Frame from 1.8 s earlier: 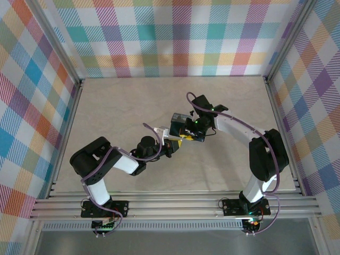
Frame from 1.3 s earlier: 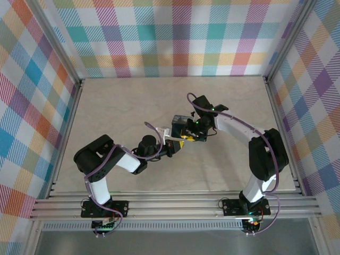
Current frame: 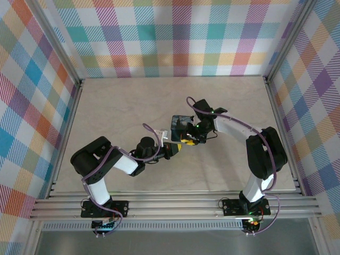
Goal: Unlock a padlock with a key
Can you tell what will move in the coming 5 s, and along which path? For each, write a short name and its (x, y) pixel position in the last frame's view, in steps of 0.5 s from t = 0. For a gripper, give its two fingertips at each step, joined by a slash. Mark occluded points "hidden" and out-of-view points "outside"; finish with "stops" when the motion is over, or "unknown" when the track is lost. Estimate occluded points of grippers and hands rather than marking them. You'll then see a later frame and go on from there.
small silver key: (183, 143) (183, 144) (183, 145) (183, 145) (184, 144) (178, 134) stops
robot's left gripper: (182, 145)/(182, 145) (183, 145)/(183, 145) (182, 146)/(182, 146) (183, 146)/(183, 146) (183, 145)/(183, 145) (177, 136)/(177, 136) (174, 137)/(174, 137) (174, 137)/(174, 137) (173, 135)/(174, 136) stops
robot's right gripper: (183, 140)/(186, 141) (184, 139)/(187, 140) (183, 139)/(186, 140) (182, 141)/(189, 144) (181, 136)/(186, 138) (181, 129)/(186, 130) (178, 129)/(181, 130) (176, 132)/(177, 132) stops

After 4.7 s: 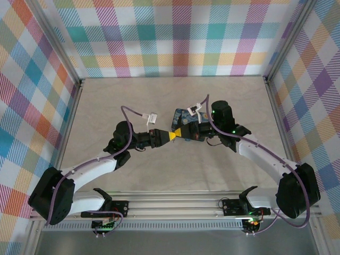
small silver key: (176, 136) (176, 136) (176, 136) (176, 136) (177, 137) (176, 136) (171, 140) (164, 144) (161, 146) (160, 148) (158, 150)
robot's left gripper: (174, 134)/(175, 135) (174, 134)/(175, 135) (174, 134)/(174, 134) (174, 134)/(175, 135) (175, 135)/(176, 136) (175, 136)/(175, 136) (170, 141)/(170, 141) (162, 146)/(162, 146) (159, 149)/(159, 149) (158, 150)/(158, 150) (157, 152)/(157, 152)
robot's right gripper: (176, 131)/(176, 131) (176, 130)/(176, 130) (177, 130)/(177, 130) (177, 131)/(177, 131) (177, 131)/(177, 131) (177, 131)/(177, 131) (177, 128)/(182, 128) (185, 138)/(193, 138) (184, 135)/(192, 136) stops

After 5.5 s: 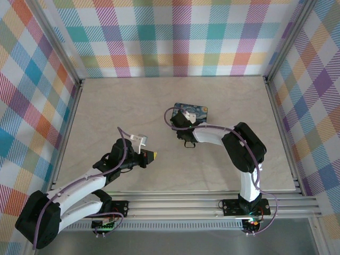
blue patterned tin box: (189, 118) (189, 118) (190, 129) (193, 136) stops
small silver key: (158, 151) (158, 151) (169, 151) (184, 148) (186, 146) (187, 145) stops
robot's left gripper: (156, 153)/(156, 153) (156, 153)/(156, 153) (167, 153)/(168, 153) (182, 150)/(182, 150) (185, 148)/(185, 148) stops
robot's right gripper: (186, 130)/(190, 130) (186, 131)/(189, 131) (188, 136)/(191, 136) (190, 141)/(192, 141) stops

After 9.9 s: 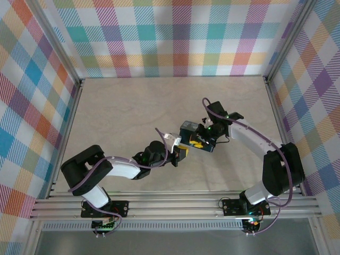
small silver key: (190, 147) (190, 143) (189, 143) (188, 144) (190, 143) (189, 143) (185, 144) (184, 144) (186, 143) (188, 142) (187, 141)
small padlock: (193, 144) (192, 141) (192, 141) (191, 142) (191, 141) (191, 141) (188, 142) (186, 142) (189, 142) stops
robot's left gripper: (189, 149)/(189, 149) (189, 146)/(189, 146) (188, 145)/(188, 145) (188, 146)/(188, 146) (189, 145)/(189, 145) (185, 146)/(185, 146) (183, 146)/(183, 146) (182, 146)/(182, 146) (184, 146)/(184, 146) (186, 145)/(186, 145) (185, 142)/(185, 142)

